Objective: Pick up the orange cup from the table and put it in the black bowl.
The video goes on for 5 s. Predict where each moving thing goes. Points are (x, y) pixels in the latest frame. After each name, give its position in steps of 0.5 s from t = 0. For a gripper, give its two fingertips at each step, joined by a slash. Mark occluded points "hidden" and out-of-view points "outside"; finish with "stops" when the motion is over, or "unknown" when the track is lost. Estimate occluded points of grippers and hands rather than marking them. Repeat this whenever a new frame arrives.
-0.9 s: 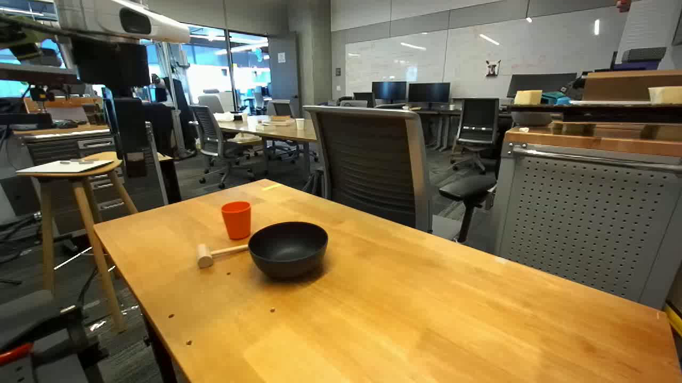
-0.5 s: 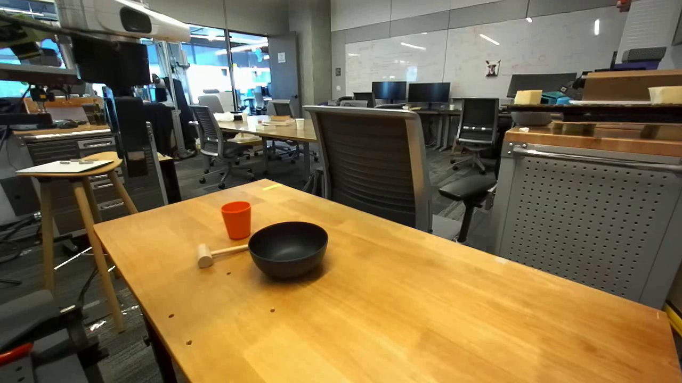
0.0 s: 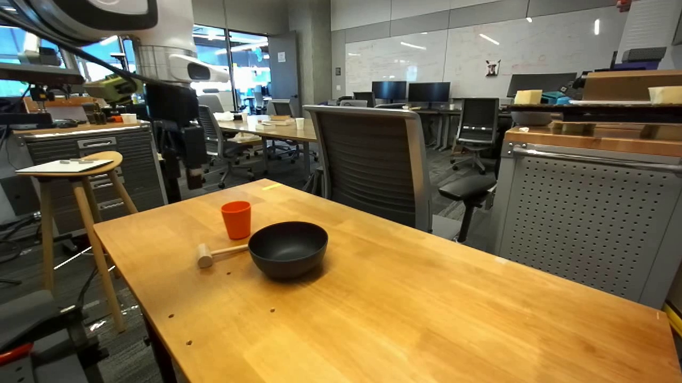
orange cup: (237, 220) (237, 220) (241, 217) (247, 214) (240, 216) (250, 198) (265, 204) (278, 216) (286, 240) (281, 236) (277, 240)
gripper: (195, 189)/(175, 179) (241, 195)/(216, 191) (261, 208)/(237, 205) (270, 223)/(255, 221) (250, 228)/(248, 227) (259, 210)/(258, 210) (271, 205)/(271, 205) (284, 235)/(284, 234) (289, 258)/(289, 257) (279, 237)/(272, 228) (268, 188)/(258, 183)

